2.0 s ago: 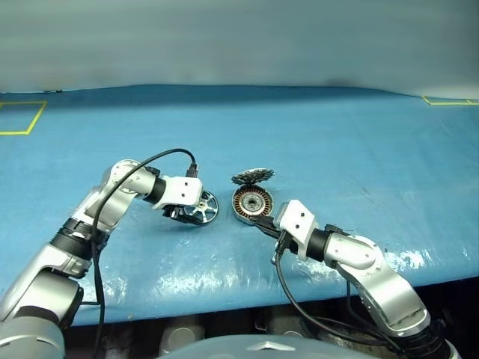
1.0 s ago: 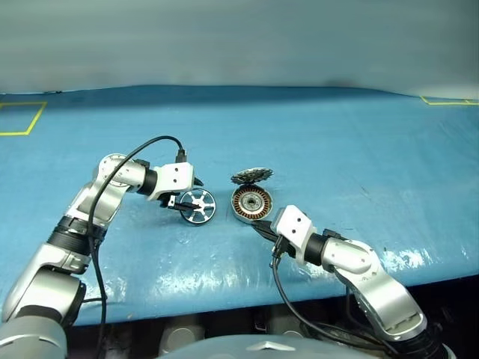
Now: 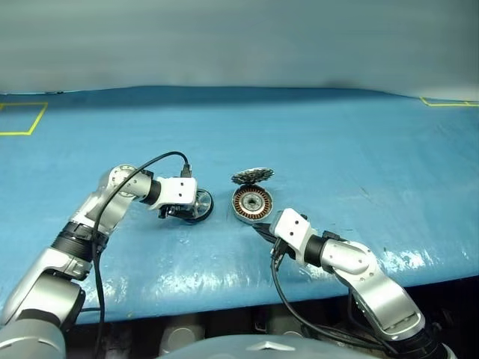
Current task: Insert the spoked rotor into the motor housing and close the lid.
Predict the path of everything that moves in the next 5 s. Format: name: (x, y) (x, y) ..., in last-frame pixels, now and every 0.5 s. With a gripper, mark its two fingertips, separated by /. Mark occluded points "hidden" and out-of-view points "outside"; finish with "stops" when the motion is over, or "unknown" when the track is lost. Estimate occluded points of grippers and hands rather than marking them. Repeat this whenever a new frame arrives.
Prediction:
spoked metal rotor: (195, 206) (197, 206) (214, 204) (235, 202) (252, 200) (250, 195) (251, 197) (252, 193) (253, 198) (253, 198) (254, 202)
left gripper: (195, 215)/(199, 200) (196, 215)/(201, 201) (214, 214)/(217, 198) (234, 213)/(235, 195) (251, 212)/(251, 192) (249, 204)/(247, 188) (249, 206)/(248, 189) (249, 202)/(248, 185) (250, 208)/(250, 192) (252, 204)/(248, 185) (247, 205)/(238, 180)
right gripper: (251, 226)/(254, 223) (250, 226)/(253, 223) (255, 222)/(258, 220) (263, 219)/(266, 216) (269, 215)/(272, 212) (272, 222)/(275, 219) (267, 224)/(270, 221) (266, 224)/(269, 221) (265, 224)/(268, 221) (264, 224)/(267, 221) (263, 209)/(266, 206)

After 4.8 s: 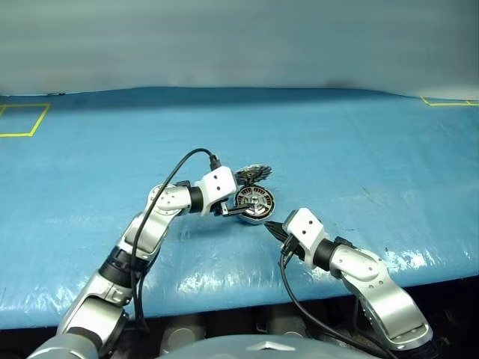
round silver motor lid: (251, 174) (252, 177) (250, 177) (248, 178) (247, 179) (248, 181) (249, 190) (250, 200) (251, 205) stops
left gripper: (254, 205)/(245, 180) (237, 204)/(227, 180) (234, 208)/(222, 185) (230, 212)/(218, 190) (228, 212)/(215, 191) (228, 216)/(215, 194) (227, 221)/(214, 199) (226, 220)/(213, 199) (227, 219)/(215, 197) stops
right gripper: (263, 224)/(266, 221) (261, 186)/(264, 183) (252, 197)/(255, 194) (242, 209)/(245, 205) (260, 187)/(263, 183) (253, 160)/(256, 156) (238, 175)/(241, 171) (237, 202)/(240, 198) (238, 201)/(243, 196) (241, 196)/(251, 181) (242, 209)/(258, 184)

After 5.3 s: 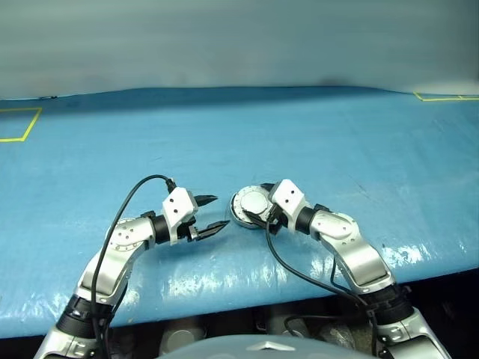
round silver motor lid: (252, 204) (250, 205) (246, 206) (247, 206) (249, 207) (249, 206) (251, 206) (251, 207) (249, 207) (245, 208) (243, 209)
right gripper: (242, 210)/(260, 185) (239, 212)/(255, 189) (237, 211)/(251, 192) (237, 211)/(251, 193) (238, 209)/(254, 193) (240, 211)/(254, 193) (241, 211)/(256, 193) (241, 213)/(255, 194) (239, 213)/(253, 194) (235, 211)/(251, 194) (233, 215)/(249, 196)

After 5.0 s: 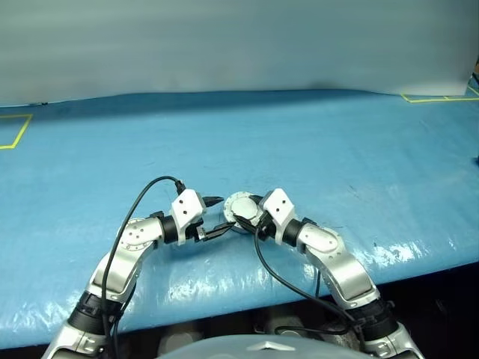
round motor housing: (243, 213) (240, 213) (237, 212) (234, 212) (239, 212) (247, 204) (244, 203) (245, 204) (246, 205) stops
round silver motor lid: (243, 209) (240, 209) (237, 208) (234, 207) (239, 208) (247, 199) (244, 199) (245, 199) (246, 200) (248, 201) (249, 204)
left gripper: (236, 222)/(224, 199) (237, 222)/(225, 198) (237, 221)/(226, 197) (237, 221)/(226, 197) (227, 208)/(213, 186) (228, 207)/(215, 185) (229, 208)/(216, 186) (232, 207)/(221, 188) (234, 201)/(227, 190) (237, 195)/(234, 192) (236, 200)/(234, 197)
right gripper: (233, 215)/(249, 196) (230, 213)/(246, 195) (227, 213)/(243, 195) (224, 213)/(239, 195) (228, 212)/(246, 196) (236, 202)/(255, 188) (233, 203)/(251, 185) (234, 204)/(251, 186) (235, 205)/(252, 187) (237, 206)/(254, 188) (237, 209)/(255, 190)

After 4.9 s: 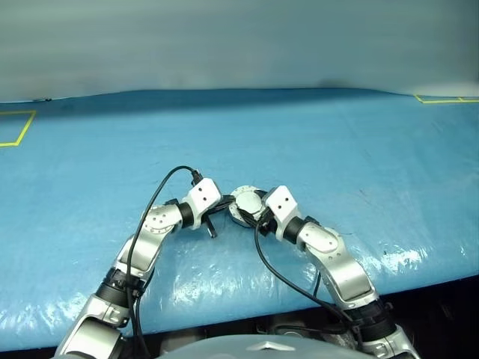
round motor housing: (249, 207) (251, 208) (251, 208) (249, 207) (248, 206) (242, 202) (234, 200) (222, 184) (210, 185) (210, 186) (203, 183)
round silver motor lid: (249, 203) (250, 204) (251, 204) (249, 203) (248, 202) (242, 200) (234, 197) (221, 180) (209, 181) (210, 184) (203, 181)
left gripper: (236, 199)/(234, 196) (237, 202)/(234, 199) (238, 203)/(236, 200) (236, 203)/(234, 200) (234, 203)/(231, 200) (228, 203)/(226, 200) (210, 189)/(207, 187) (205, 193)/(194, 191) (219, 185)/(208, 193) (220, 174)/(212, 189) (209, 168)/(203, 185)
right gripper: (237, 208)/(254, 190) (235, 213)/(256, 190) (257, 197)/(279, 189) (253, 212)/(258, 216) (253, 206)/(256, 214) (252, 207)/(255, 213) (246, 203)/(250, 212) (236, 187)/(241, 197) (225, 189)/(231, 198) (225, 189)/(231, 200) (227, 184)/(234, 195)

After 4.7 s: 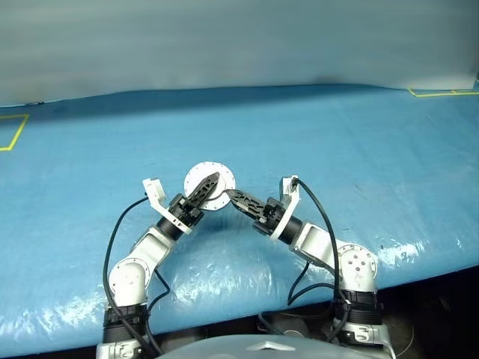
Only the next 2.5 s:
round motor housing: (210, 187) (199, 180) (171, 175) (151, 176) stops
round silver motor lid: (210, 185) (198, 178) (170, 172) (150, 173) stops
left gripper: (219, 173)/(212, 189) (202, 165)/(197, 182) (172, 159)/(168, 177) (138, 161)/(134, 177) (119, 152)/(93, 161) (155, 183)/(120, 190)
right gripper: (225, 190)/(231, 200) (228, 180)/(235, 192) (230, 177)/(237, 188) (229, 181)/(235, 192) (247, 175)/(265, 175) (276, 188)/(303, 183)

